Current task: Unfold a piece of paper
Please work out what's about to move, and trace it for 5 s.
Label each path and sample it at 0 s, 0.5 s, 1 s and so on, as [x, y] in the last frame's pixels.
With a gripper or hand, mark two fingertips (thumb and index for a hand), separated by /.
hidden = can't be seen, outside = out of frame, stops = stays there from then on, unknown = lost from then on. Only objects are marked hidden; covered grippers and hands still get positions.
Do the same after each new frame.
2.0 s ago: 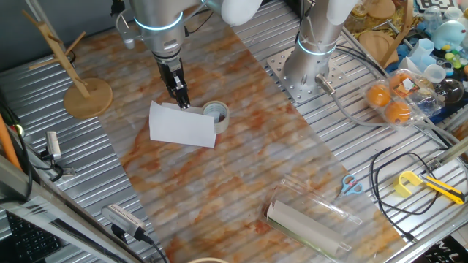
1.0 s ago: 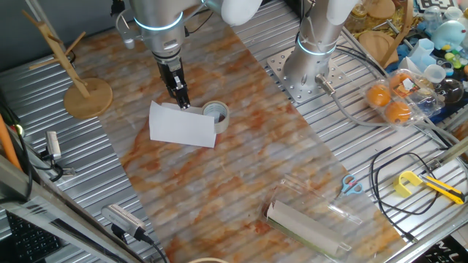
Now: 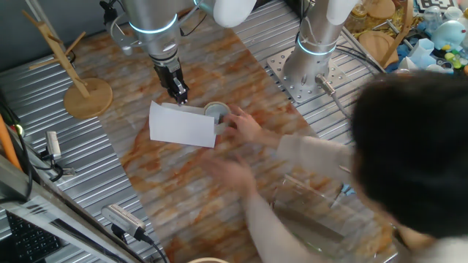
roll of tape: [217, 118] [227, 106] [229, 104] [228, 103] [227, 103] [223, 105] stops
blue-handled scissors: [349, 187] [349, 187] [349, 187] [349, 187] [349, 187] [349, 187] [349, 187] [349, 188] [319, 171] [282, 150] hidden
hand on the left: [235, 152]/[207, 152] [223, 137]/[198, 135] [222, 138]/[198, 135] [224, 143]/[200, 139] [222, 146]/[202, 142] [212, 145]/[201, 143] [214, 148]/[203, 148] outside outside outside outside
hand on the right: [225, 130]/[224, 117] [233, 119]/[236, 101] [247, 123]/[249, 105] [263, 131]/[263, 114] [266, 133]/[265, 117] [236, 117]/[236, 106] [270, 138]/[269, 122] [342, 175]/[334, 170] [329, 170]/[323, 163] [294, 155]/[292, 143] [303, 178]/[302, 166]

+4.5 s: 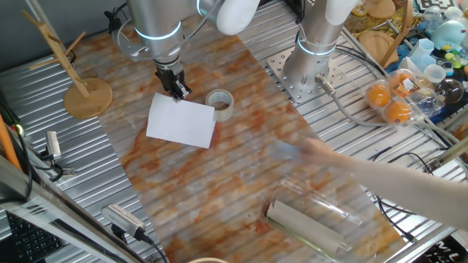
blue-handled scissors: [282, 150] hidden hidden hidden [192, 113] [192, 113] [192, 113] hidden hidden hidden hidden
hand on the right: [294, 155]/[292, 143] [303, 178]/[302, 166] [313, 201]/[312, 188] [322, 224]/[322, 210] outside outside outside outside outside outside outside
gripper: [177, 100]/[177, 100] [178, 100]/[178, 100] [178, 101]/[178, 101] [178, 101]/[178, 101] [180, 91]/[180, 91] [182, 96]/[182, 96] [185, 96]/[185, 96] [187, 101]/[187, 101] [187, 103]/[187, 103] [186, 107]/[186, 107] [182, 111]/[182, 111]

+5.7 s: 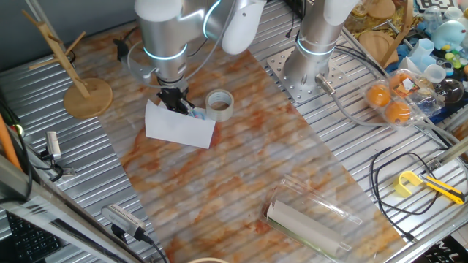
white sheet of paper: [181, 124] [180, 125] [179, 125] [178, 126] [178, 129] [177, 132] [177, 135] [177, 136] stops
gripper: [178, 118]/[178, 118] [172, 123]/[172, 123] [168, 127]/[168, 127] [165, 133]/[165, 133] [165, 139]/[165, 139] [164, 144]/[164, 144] [164, 147]/[164, 147] [164, 148]/[164, 148] [165, 148]/[165, 148] [164, 148]/[164, 148] [165, 155]/[165, 155]

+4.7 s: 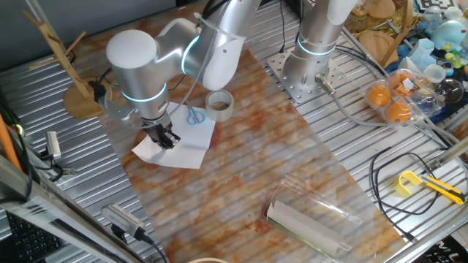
gripper: [165, 149]/[165, 149] [166, 158]/[166, 158] [166, 162]/[166, 162] [164, 168]/[164, 168] [162, 172]/[162, 172] [162, 172]/[162, 172] [163, 172]/[163, 172] [167, 174]/[167, 174] [171, 169]/[171, 169] [173, 165]/[173, 165] [173, 166]/[173, 166]

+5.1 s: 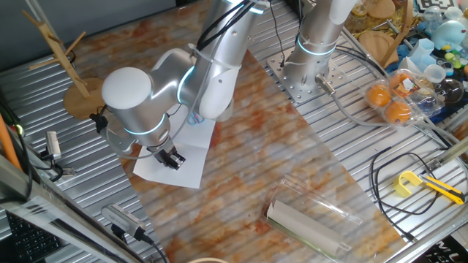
gripper: [173, 166]/[173, 166] [166, 168]/[166, 168] [151, 170]/[151, 170] [144, 173]/[144, 173] [141, 174]/[141, 174] [138, 175]/[138, 175] [136, 175]/[136, 175] [137, 176]/[137, 176] [142, 177]/[142, 177] [147, 173]/[147, 173] [151, 176]/[151, 176]

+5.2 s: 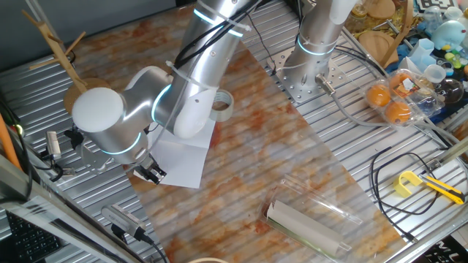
gripper: [155, 178]/[155, 178] [163, 176]/[163, 176] [166, 176]/[166, 176] [165, 176]/[165, 176] [166, 175]/[166, 175] [176, 180]/[176, 180] [186, 181]/[186, 181] [191, 182]/[191, 182] stops

